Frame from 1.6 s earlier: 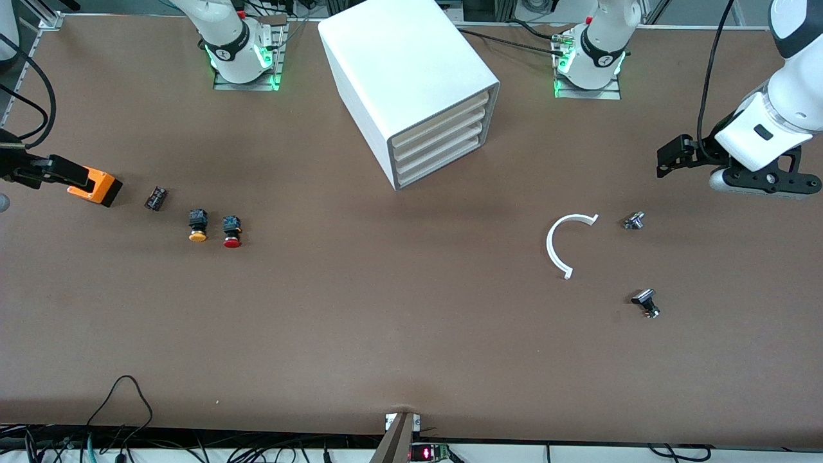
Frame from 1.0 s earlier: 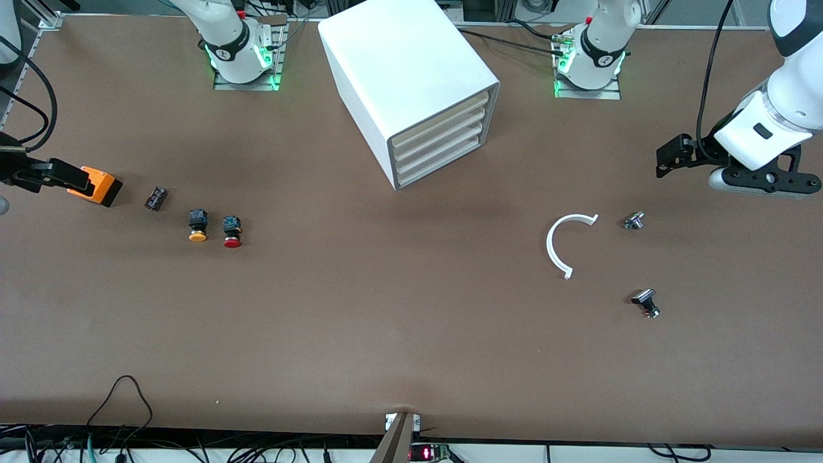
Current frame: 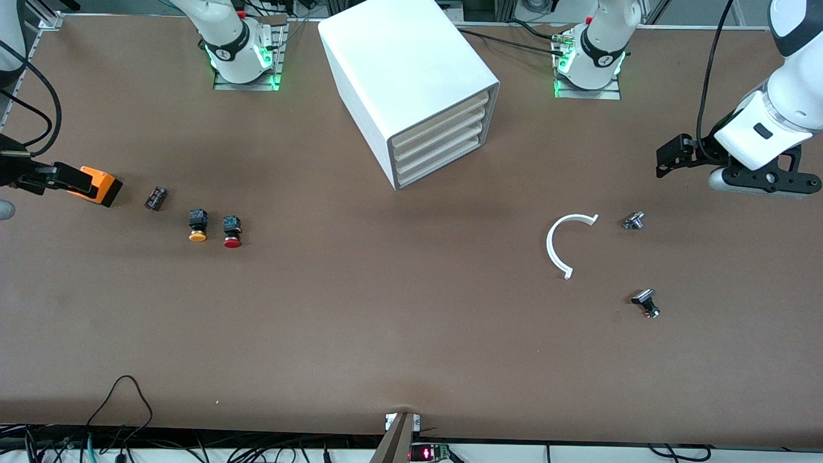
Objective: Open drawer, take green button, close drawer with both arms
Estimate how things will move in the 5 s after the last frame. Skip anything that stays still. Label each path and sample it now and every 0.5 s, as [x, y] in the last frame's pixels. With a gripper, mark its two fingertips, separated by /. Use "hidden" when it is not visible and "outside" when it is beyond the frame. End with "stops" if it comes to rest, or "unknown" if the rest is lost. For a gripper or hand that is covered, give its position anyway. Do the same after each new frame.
white drawer: [419, 125] [419, 125] [419, 125] [419, 125] [419, 125] [419, 125] [419, 125] [419, 125] [421, 127] [429, 135] [437, 144]
robot's left gripper: [660, 173]/[710, 178] [660, 173]/[710, 178] [664, 173]/[715, 179] [660, 175]/[711, 181] [633, 190]/[676, 197] [585, 172]/[621, 183] [522, 179]/[544, 185] [472, 156]/[488, 164] [458, 142]/[472, 152] [443, 137]/[451, 143] [460, 162]/[463, 164]

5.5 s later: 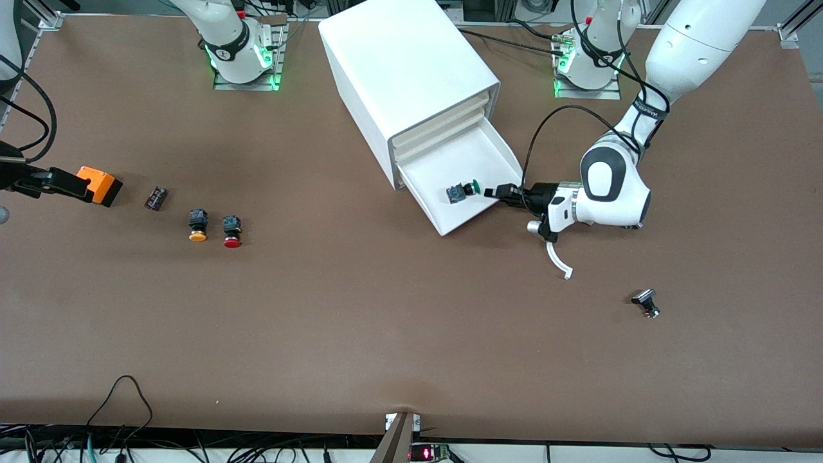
robot's left gripper: [485, 194]/[488, 196] [500, 212]/[514, 221] [592, 218]/[617, 237] [681, 157]/[724, 183] [665, 152]/[712, 177] [663, 155]/[714, 167] stops
robot's right gripper: [42, 193]/[89, 198] [36, 193]/[84, 198] [41, 195]/[89, 199] [114, 210]/[163, 205] [197, 232]/[240, 219] [309, 223]/[346, 198] [390, 228]/[419, 198] [426, 222]/[441, 187] [446, 217]/[450, 183] [453, 218]/[453, 186] [454, 218]/[452, 187]

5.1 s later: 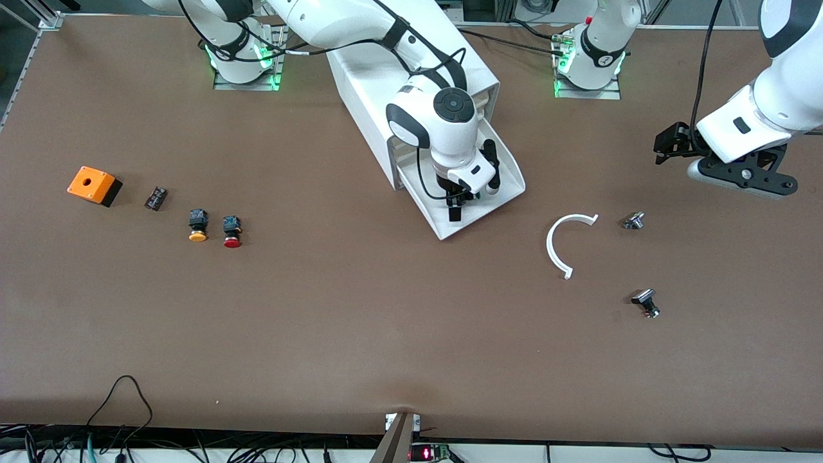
green push button: [463, 195] [463, 195] [463, 195] [467, 192] [463, 192] [418, 217] [339, 250] [288, 264] [268, 263] [271, 249] [271, 248]
robot's right gripper: [454, 218]/[452, 187] [457, 215]/[454, 185] [457, 211]/[455, 191] [457, 208]/[456, 195] [461, 195]/[461, 181] [400, 226]/[408, 211] [319, 245]/[334, 233] [255, 263]/[271, 256] [254, 255]/[270, 251] [261, 244]/[276, 240] [254, 249]/[283, 242]

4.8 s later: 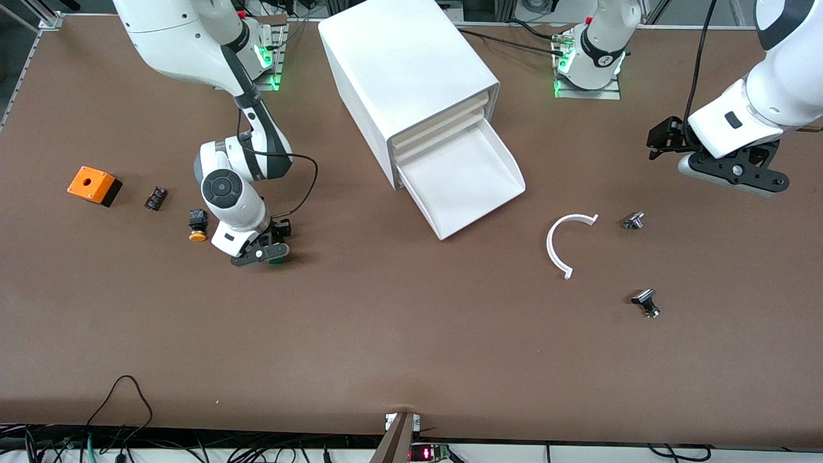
robot's left gripper: [653, 155]/[704, 169] [653, 154]/[704, 168] [653, 154]/[704, 168] [653, 154]/[704, 168] [653, 154]/[704, 168] [654, 153]/[705, 167] [667, 168]/[718, 179] stops
robot's right gripper: [259, 245]/[279, 240] [245, 248]/[281, 241] [220, 245]/[262, 240] [201, 237]/[243, 233] [137, 225]/[182, 225] [76, 216]/[123, 221] [35, 192]/[85, 199] [26, 181]/[77, 186] [48, 170]/[97, 173] [42, 169]/[92, 172] [49, 172]/[98, 175]

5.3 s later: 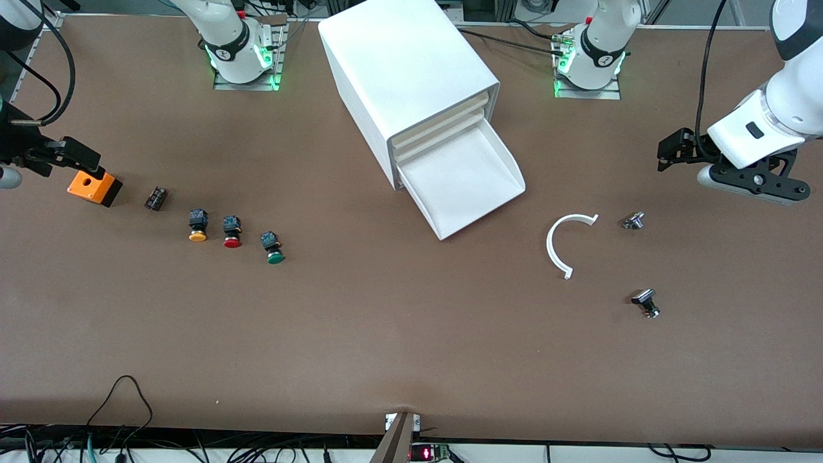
white drawer: [459, 175] [459, 175] [459, 175] [459, 175] [459, 175] [459, 175] [459, 175] [459, 175] [459, 175] [459, 175] [436, 143]
robot's left gripper: [662, 167]/[712, 179] [661, 166]/[712, 178] [661, 166]/[712, 177] [662, 166]/[713, 177] [662, 166]/[713, 178] [665, 173]/[716, 184] [646, 185]/[691, 197] [592, 224]/[630, 231] [526, 237]/[560, 231] [494, 229]/[525, 221] [456, 193]/[485, 185]

